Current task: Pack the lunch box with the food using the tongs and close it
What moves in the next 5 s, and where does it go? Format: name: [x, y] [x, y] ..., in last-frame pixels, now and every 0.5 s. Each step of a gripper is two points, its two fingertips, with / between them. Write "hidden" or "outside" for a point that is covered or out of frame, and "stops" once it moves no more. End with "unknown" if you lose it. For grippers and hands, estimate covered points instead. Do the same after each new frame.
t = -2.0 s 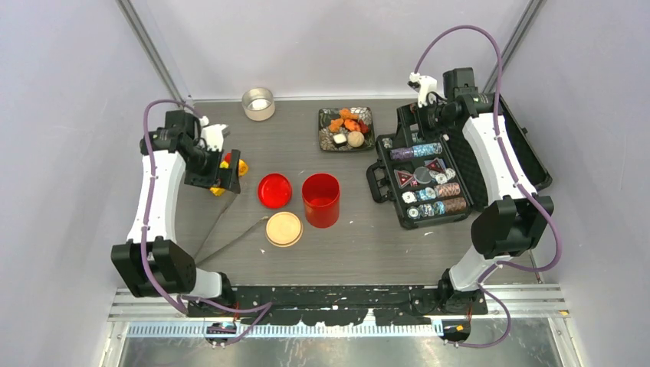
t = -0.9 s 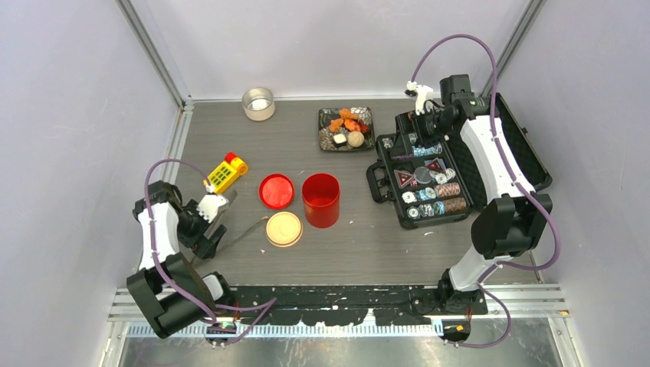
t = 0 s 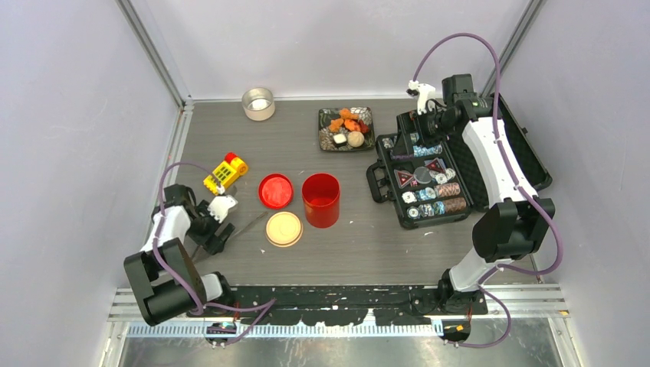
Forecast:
metal tongs: [224, 231] [224, 228] [223, 223] [225, 205] [249, 139] [305, 106] [322, 109] [326, 103] [331, 103] stops
robot's left gripper: [206, 234]/[222, 249] [212, 234]/[224, 246] [218, 234]/[223, 239] [218, 220]/[222, 223] [243, 144]/[248, 146] [304, 114]/[308, 118] [324, 110]/[329, 113] [319, 105]/[337, 116] [318, 115]/[341, 122] [317, 119]/[339, 122] [320, 121]/[341, 128]
robot's right gripper: [394, 153]/[416, 144] [394, 151]/[416, 143] [392, 147]/[414, 139] [387, 139]/[408, 134] [361, 93]/[378, 103] [328, 81]/[343, 97] [327, 80]/[335, 92] [333, 85]/[336, 92] [335, 85]/[338, 92] [339, 87]/[342, 93] [341, 91]/[345, 97]

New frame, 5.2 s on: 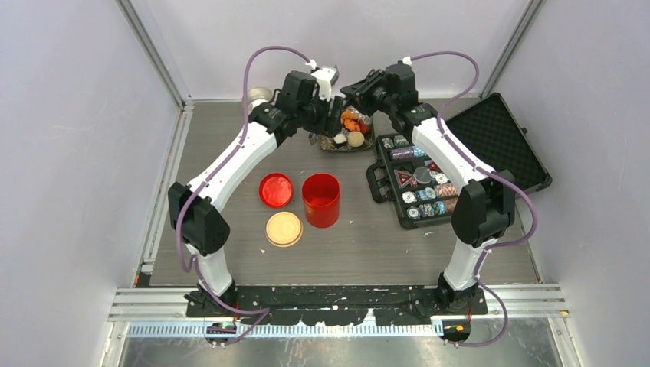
metal tongs: [332, 109] [335, 112] [335, 111] [324, 107] [299, 104] [300, 119] [305, 127] [313, 128] [322, 134] [326, 134] [329, 134]
robot's left gripper: [322, 121]/[341, 128] [322, 124]/[341, 132] [328, 127]/[341, 133] [319, 124]/[325, 127] [285, 121]/[295, 126] [282, 129]/[290, 140] [284, 133]/[291, 144] [295, 139]/[300, 151] [306, 137]/[309, 147] stops
robot's right gripper: [341, 91]/[345, 98] [340, 95]/[344, 101] [340, 95]/[343, 102] [350, 78]/[361, 97] [404, 74]/[413, 92] [419, 97]/[433, 112] [422, 103]/[438, 116] [423, 104]/[439, 117] stops

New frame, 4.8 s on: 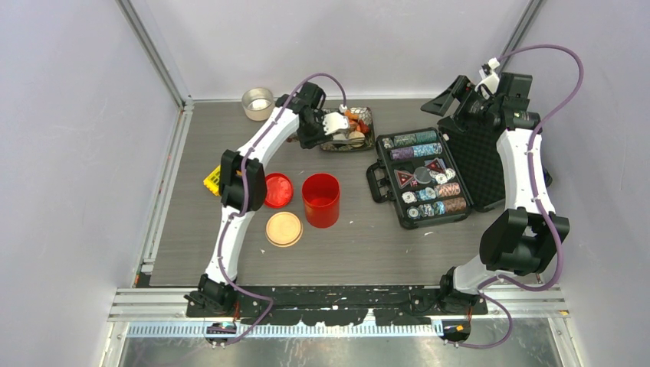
metal tongs: [328, 135] [328, 132] [323, 124] [290, 109] [243, 100] [238, 106] [245, 114] [252, 115] [257, 117] [259, 116] [260, 101]
round steel bowl: [258, 103] [258, 103] [258, 103] [258, 103] [258, 103] [258, 103] [260, 104] [271, 108] [278, 111] stops
round beige bun: [356, 137] [356, 136] [353, 127] [319, 104] [266, 88] [259, 96] [264, 103] [273, 107] [279, 109] hidden [279, 112]
robot's left gripper: [310, 137]/[312, 148] [311, 137]/[313, 145] [309, 126]/[311, 133] [276, 115]/[280, 120] [223, 110]/[228, 113] [225, 120]/[230, 123] [232, 126]/[236, 130] [244, 129]/[247, 133] [239, 124]/[244, 130] [241, 122]/[248, 131] [241, 106]/[249, 115]

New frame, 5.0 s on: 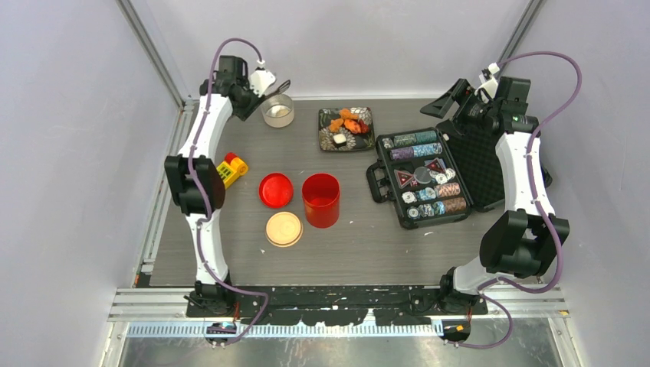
metal tongs: [259, 100] [287, 120] [304, 142] [309, 142] [313, 139] [313, 139] [308, 135] [287, 118] [258, 104] stops
white-topped sushi piece: [340, 139] [340, 139] [340, 139] [340, 139] [340, 138] [340, 138] [337, 133] [316, 109] [282, 92] [275, 100] [275, 105]
robot's left gripper: [241, 107]/[249, 115] [273, 127]/[279, 138] [283, 145]/[287, 155] [286, 148]/[290, 158] [294, 143]/[297, 152] [294, 145]/[297, 152] [292, 142]/[295, 149] [268, 123]/[272, 129] [239, 115]/[245, 121] [235, 117]/[241, 123] [234, 116]/[241, 124]

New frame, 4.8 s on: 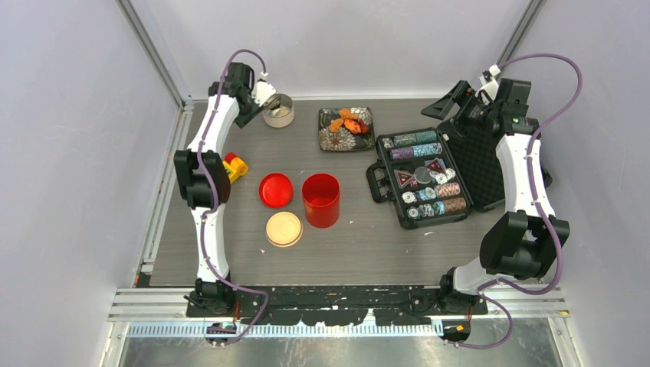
metal tongs: [256, 113] [262, 101] [287, 86] [316, 96] [320, 121] [315, 128] [310, 129] [302, 124] [298, 121] [290, 142] [280, 168]
orange fried food piece: [336, 125] [336, 125] [336, 125] [336, 125] [336, 124] [336, 122] [334, 121] [327, 115] [327, 110] [326, 127] [322, 151]
robot's left gripper: [234, 117]/[241, 125] [237, 116]/[244, 123] [267, 92]/[275, 100] [307, 96]/[315, 106] [297, 123]/[304, 134] [293, 135]/[298, 144] [291, 139]/[295, 146] [281, 132]/[285, 138] [282, 132]/[287, 138] [267, 148]/[272, 155] [253, 184]/[257, 191]
robot's right gripper: [423, 112]/[438, 126] [424, 110]/[437, 125] [409, 101]/[421, 118] [399, 96]/[411, 112] [399, 101]/[411, 117] [399, 103]/[412, 119] [401, 105]/[414, 120] [401, 106]/[414, 121] [401, 107]/[415, 121] [401, 116]/[417, 128] [402, 118]/[418, 129]

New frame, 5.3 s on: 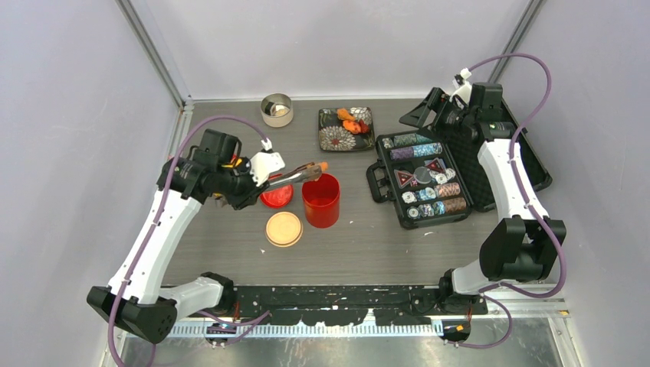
metal tongs: [275, 185] [275, 187] [277, 177] [290, 138] [303, 109] [308, 110] [310, 114] [312, 114] [318, 114] [317, 117] [311, 116]
robot's left gripper: [252, 193]/[256, 201] [250, 195]/[255, 206] [250, 187]/[257, 200] [266, 141]/[275, 155] [284, 107]/[288, 121] [290, 111]/[292, 123] [292, 110]/[294, 122] [295, 111]/[296, 123] [302, 113]/[303, 124] [301, 119]/[302, 127] [294, 119]/[295, 126]
robot's right gripper: [402, 120]/[418, 131] [402, 120]/[418, 131] [402, 120]/[418, 131] [405, 120]/[421, 131] [411, 119]/[427, 130] [415, 118]/[431, 130] stops

